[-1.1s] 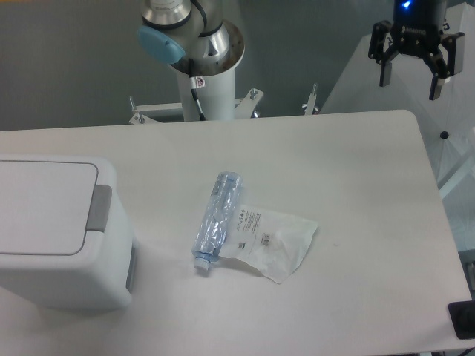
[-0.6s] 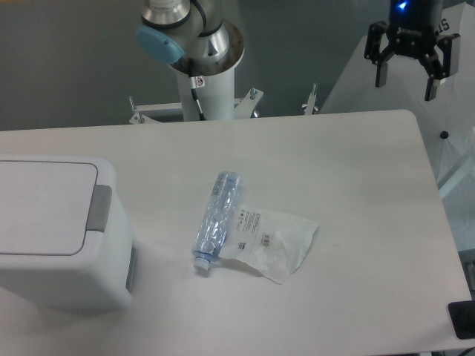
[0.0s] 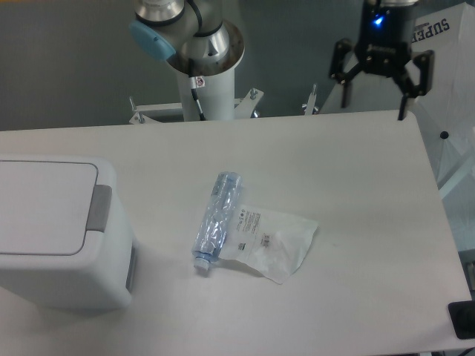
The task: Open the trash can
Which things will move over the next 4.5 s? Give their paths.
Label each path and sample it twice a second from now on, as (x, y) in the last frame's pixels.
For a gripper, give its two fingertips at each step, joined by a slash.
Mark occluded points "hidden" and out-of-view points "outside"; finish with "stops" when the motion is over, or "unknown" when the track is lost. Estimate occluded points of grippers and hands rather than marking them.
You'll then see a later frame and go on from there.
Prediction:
gripper: (402, 117)/(348, 106) (331, 150)/(273, 143) (249, 194)/(191, 191) (187, 208)/(128, 202) (166, 211)/(107, 203) (157, 217)/(98, 208) (157, 218)/(99, 209) (159, 221)/(101, 212) stops

